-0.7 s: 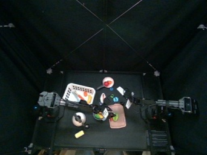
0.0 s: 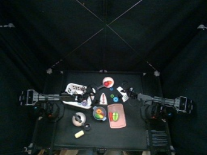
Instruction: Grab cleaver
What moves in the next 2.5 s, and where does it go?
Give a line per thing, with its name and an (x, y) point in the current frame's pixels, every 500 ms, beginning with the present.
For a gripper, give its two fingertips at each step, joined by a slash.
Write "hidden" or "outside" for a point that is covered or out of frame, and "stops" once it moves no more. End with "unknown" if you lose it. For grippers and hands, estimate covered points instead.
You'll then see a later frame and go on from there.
robot's left gripper: (99, 96)/(101, 102) (95, 81)/(98, 87) (98, 88)/(99, 94) (97, 90)/(98, 97) (96, 91)/(97, 98) (93, 90)/(93, 97)
robot's right gripper: (116, 96)/(120, 91) (120, 94)/(126, 91) (121, 99)/(126, 96) (122, 99)/(127, 95) stops

